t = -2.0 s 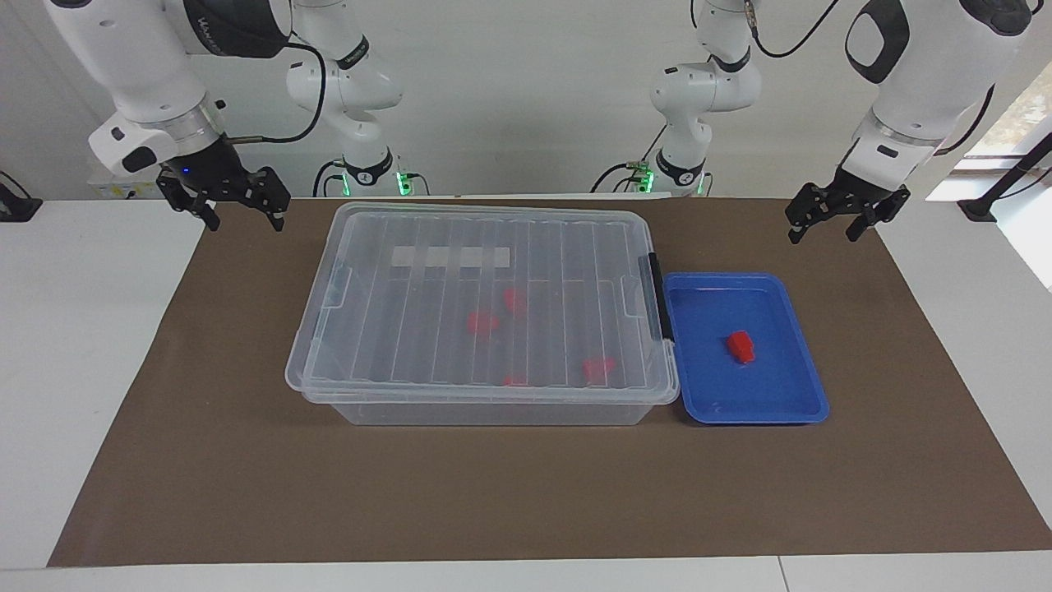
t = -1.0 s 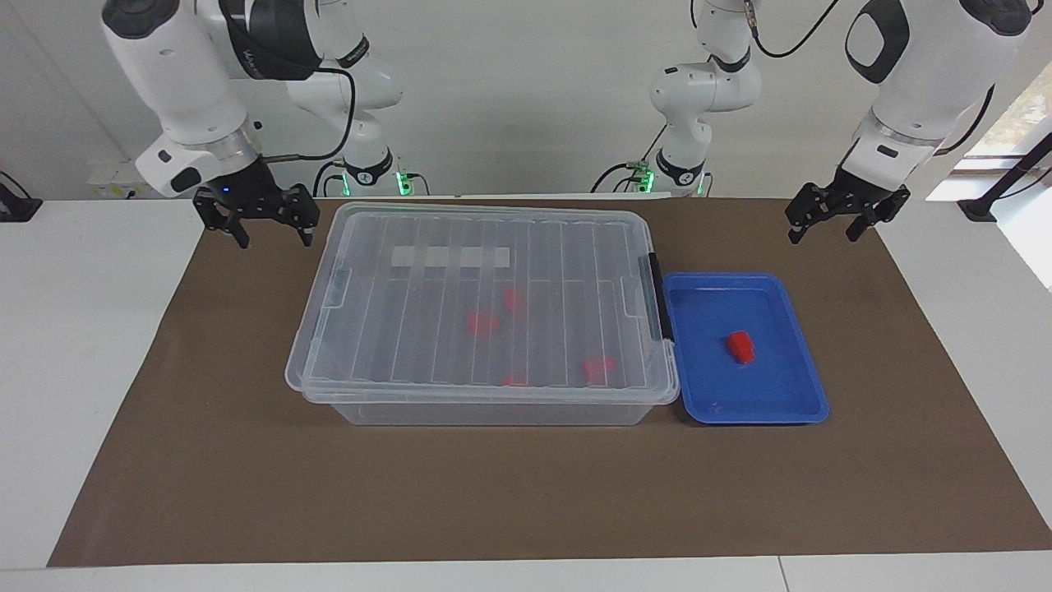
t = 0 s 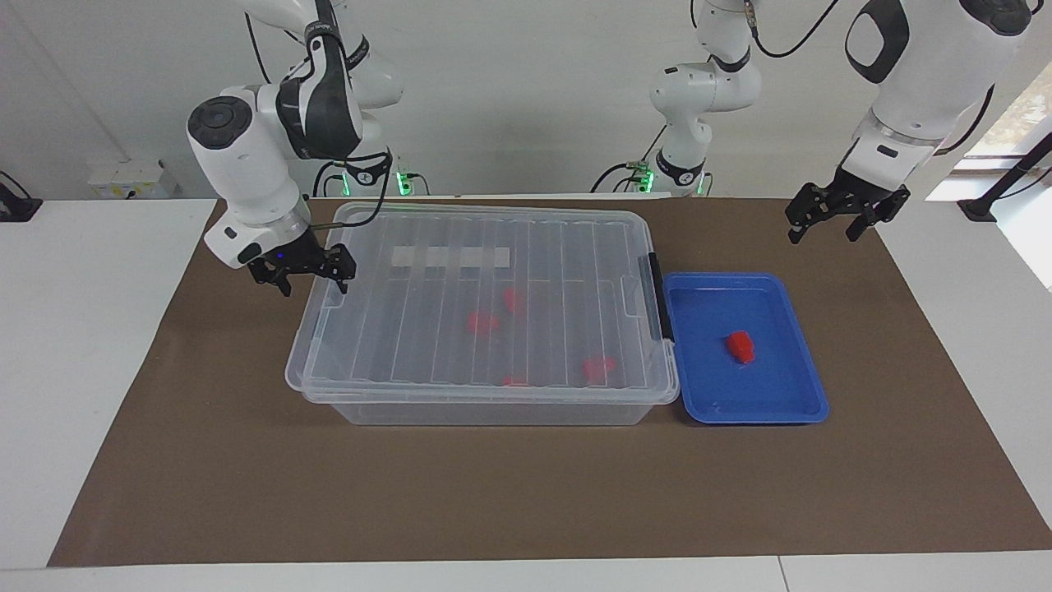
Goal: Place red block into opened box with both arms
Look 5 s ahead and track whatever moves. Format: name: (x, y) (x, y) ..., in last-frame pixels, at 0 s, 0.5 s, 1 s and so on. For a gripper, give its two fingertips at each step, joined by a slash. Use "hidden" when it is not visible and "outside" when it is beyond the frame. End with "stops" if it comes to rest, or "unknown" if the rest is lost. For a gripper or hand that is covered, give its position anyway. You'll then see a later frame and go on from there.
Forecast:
clear plastic box lid: (487, 298) (487, 298) (485, 297) (478, 296) (467, 296) (457, 296) (447, 296) (443, 296) (422, 294) (404, 294) (384, 293)
red block: (741, 347) (741, 347) (741, 347) (741, 347) (741, 347) (741, 347) (741, 347) (741, 347) (738, 299) (668, 278) (622, 274)
robot's left gripper: (799, 238)/(853, 235) (799, 238)/(853, 235) (799, 238)/(853, 235) (792, 250)/(845, 247) (750, 293)/(797, 291) (725, 333)/(768, 330) (721, 343)/(760, 340) (738, 342)/(753, 340) (728, 296)/(746, 296) (656, 276)/(674, 276) (607, 277)/(624, 278)
robot's right gripper: (291, 292)/(343, 290) (289, 295)/(340, 292) (277, 295)/(328, 292) (268, 294)/(319, 292) (256, 294)/(308, 292) (245, 294)/(296, 292) (236, 294)/(288, 292) (224, 293)/(275, 292) (211, 291)/(262, 290) (196, 290)/(248, 287) (171, 288)/(224, 284)

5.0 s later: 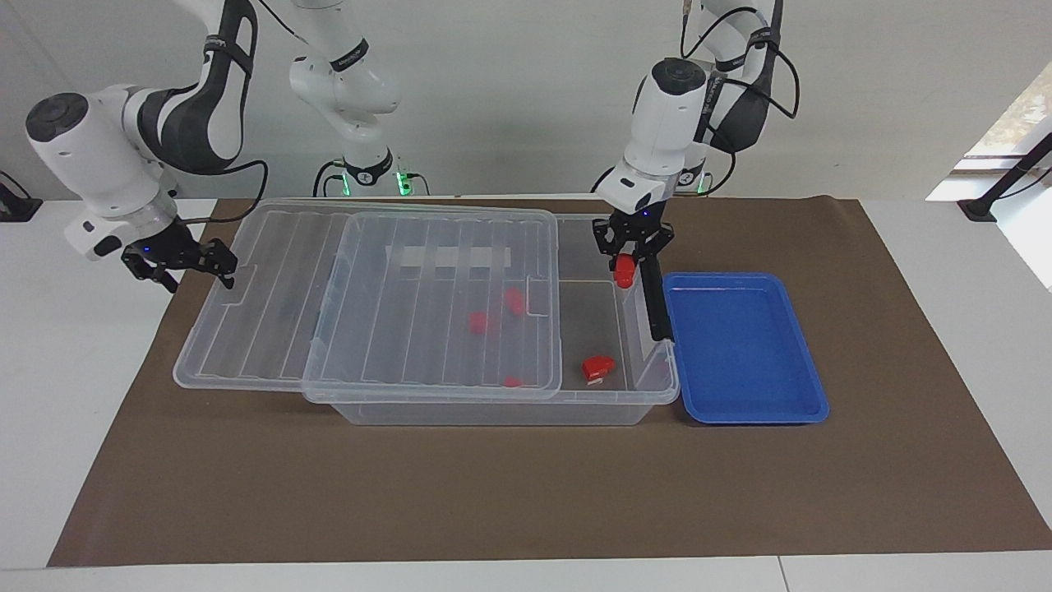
clear plastic box lid: (385, 293) (374, 293) (370, 293) (370, 293) (370, 293) (370, 293) (370, 293) (370, 293) (372, 293) (386, 293) (424, 294)
red block: (625, 271) (595, 297) (577, 314) stops
robot's left gripper: (610, 274)/(627, 275) (584, 299)/(599, 299) (568, 314)/(583, 314) (557, 311)/(596, 310) (582, 277)/(628, 274) (659, 259)/(706, 255) (737, 265)/(789, 263) (779, 244)/(835, 243) (780, 234)/(835, 233) stops
robot's right gripper: (172, 288)/(225, 284) (165, 286)/(218, 282) (162, 286)/(216, 281) (159, 282)/(216, 276) (213, 240)/(273, 234) (225, 225)/(284, 220) (157, 264)/(203, 256) (166, 307)/(167, 307) (174, 309)/(174, 309) (202, 313)/(203, 313) (244, 314)/(245, 314)

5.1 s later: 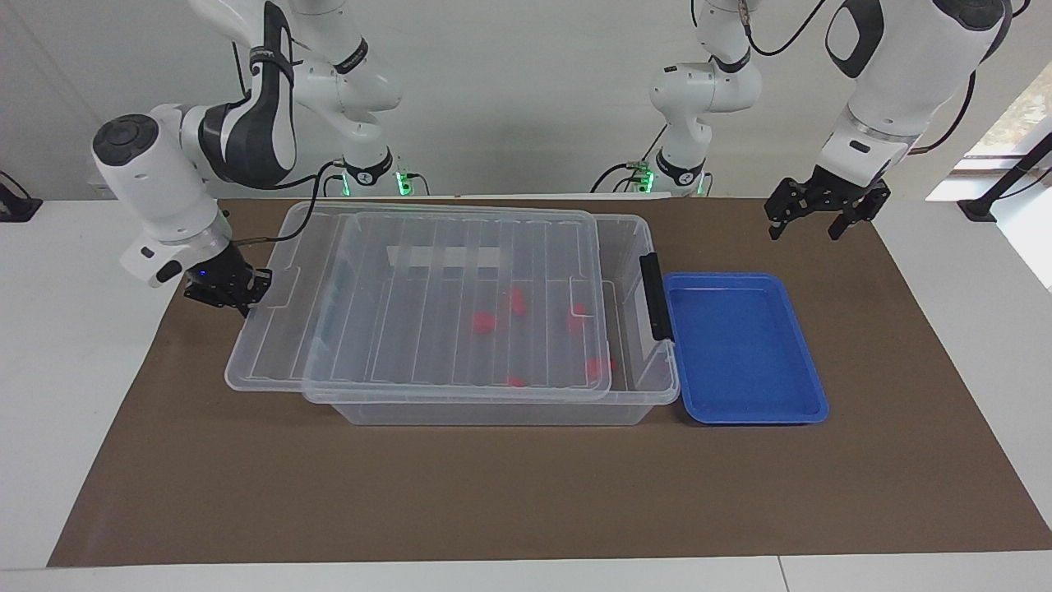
clear plastic box lid: (431, 294) (451, 296) (467, 296) (481, 297) stops
robot's right gripper: (250, 314)/(250, 314) (271, 315)/(272, 315) (287, 314)/(288, 314) (296, 314)/(297, 313) (304, 313)/(305, 313) (284, 288)/(284, 288) (244, 237)/(264, 235) (220, 231)/(279, 228) stops

